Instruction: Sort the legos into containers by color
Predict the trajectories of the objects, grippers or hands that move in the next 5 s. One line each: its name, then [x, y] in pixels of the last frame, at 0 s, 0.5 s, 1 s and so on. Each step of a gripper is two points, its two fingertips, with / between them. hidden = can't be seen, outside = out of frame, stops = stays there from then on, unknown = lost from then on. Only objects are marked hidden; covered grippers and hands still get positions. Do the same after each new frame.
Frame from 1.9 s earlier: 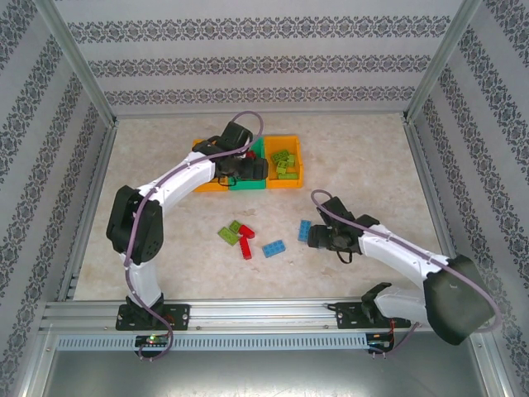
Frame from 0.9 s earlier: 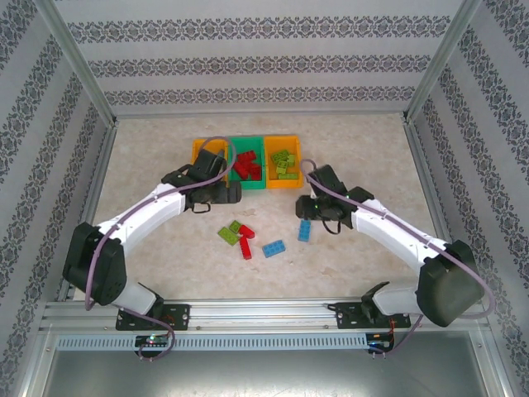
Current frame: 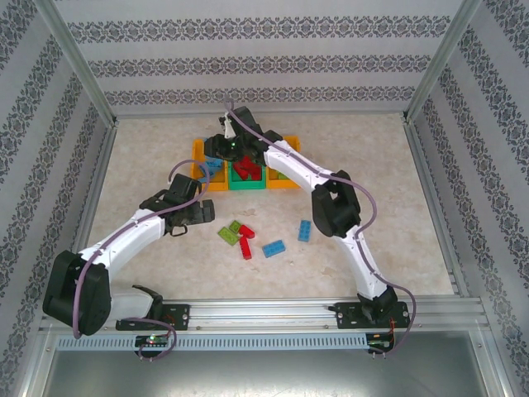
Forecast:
blue lego brick: [210, 145] [219, 152] stops
robot's left gripper: [178, 215]/[207, 211] [182, 219]/[211, 216] [174, 224]/[203, 218] [170, 226]/[198, 218] [172, 226]/[200, 218] [172, 226]/[200, 218] [172, 226]/[200, 219] [172, 226]/[200, 219] [172, 226]/[200, 219] [174, 224]/[202, 217] [186, 226]/[214, 223]
robot's right gripper: [207, 151]/[215, 153] [206, 156]/[224, 160] [218, 208]/[237, 203] [231, 230]/[251, 222] [238, 234]/[254, 224] [242, 233]/[254, 224] [245, 231]/[255, 225] [241, 232]/[249, 226] [246, 231]/[251, 227] [244, 221]/[249, 217] [245, 170]/[252, 169]

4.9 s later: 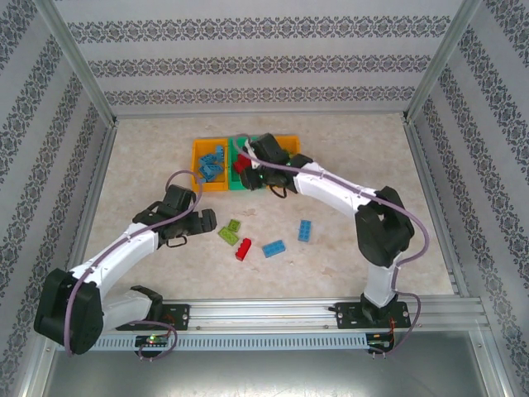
blue lego brick: [304, 231] [304, 231] [304, 231] [304, 231] [304, 231] [304, 231] [305, 231] [305, 231] hidden hidden [215, 163]
robot's left gripper: [182, 226]/[210, 221] [206, 237]/[234, 243] [226, 249]/[250, 262] [235, 251]/[251, 259] [243, 246]/[250, 249] [235, 179]/[241, 180] [241, 153]/[252, 155] [223, 159]/[251, 160] [181, 180]/[211, 178] [175, 210]/[204, 206] [193, 224]/[222, 226]
robot's right gripper: [246, 179]/[252, 177] [248, 158]/[257, 158] [245, 159]/[263, 160] [271, 157]/[291, 160] [298, 186]/[319, 189] [290, 225]/[312, 227] [295, 229]/[310, 231] [289, 229]/[298, 229] [233, 182]/[241, 182] [209, 155]/[216, 156] [207, 150]/[219, 155]

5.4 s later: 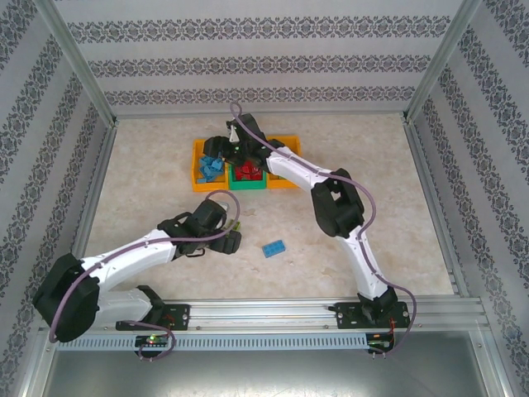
robot's left gripper: [207, 230]/[234, 239] [212, 232]/[237, 245] [218, 232]/[240, 245] [222, 235]/[238, 244] [233, 238]/[248, 247] [252, 224]/[267, 232] [273, 194]/[288, 200] [271, 157]/[289, 163] [258, 166]/[283, 173] [223, 207]/[250, 213] [226, 217]/[247, 222]
robot's right gripper: [206, 150]/[221, 157] [239, 148]/[256, 155] [283, 159]/[299, 167] [297, 168]/[314, 178] [302, 173]/[319, 183] [307, 181]/[324, 191] [311, 185]/[328, 196] [317, 196]/[334, 206] [318, 201]/[336, 212] stops

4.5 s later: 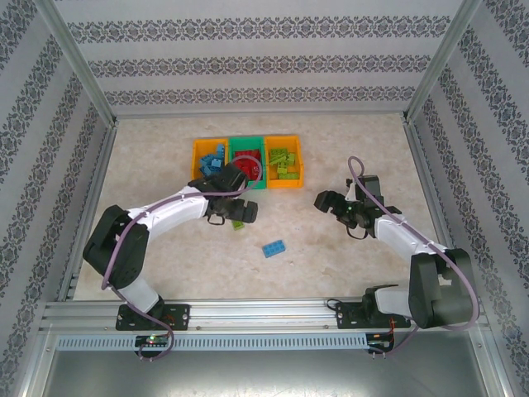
small green lego brick: [237, 223] hidden hidden hidden hidden hidden hidden [281, 165] stops
robot's left gripper: [223, 208]/[250, 214] [226, 217]/[247, 222] [230, 226]/[246, 226] [236, 224]/[245, 224] [250, 213]/[258, 214] [281, 166]/[289, 167] [264, 156]/[289, 158] [248, 155]/[276, 157] [215, 177]/[243, 174] [196, 181]/[224, 176] [169, 202]/[196, 193]
robot's right gripper: [318, 202]/[336, 213] [318, 202]/[336, 213] [317, 203]/[335, 214] [317, 204]/[335, 215] [317, 204]/[335, 215] [303, 217]/[324, 223] [291, 237]/[317, 234] [261, 250]/[287, 240] [263, 251]/[283, 243] [261, 247]/[277, 241] [228, 224]/[244, 218]

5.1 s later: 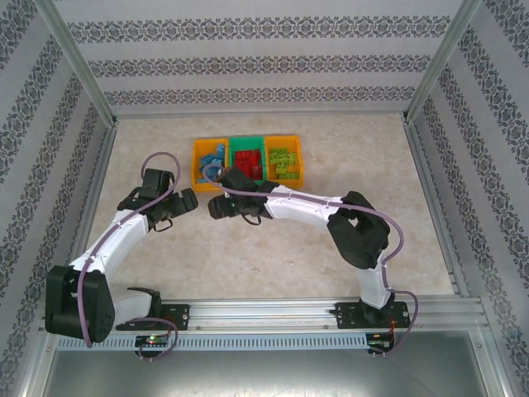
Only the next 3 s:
robot's left gripper: [163, 211]/[190, 201] [161, 220]/[188, 209] [161, 221]/[188, 210] [151, 218]/[179, 207] [142, 205]/[171, 198] [152, 192]/[181, 191] [155, 189]/[183, 188]
robot's right gripper: [216, 209]/[231, 204] [206, 159]/[220, 161] [194, 148]/[215, 155] [221, 160]/[245, 163] [336, 181]/[366, 181] [342, 183]/[370, 183] [342, 179]/[370, 180]

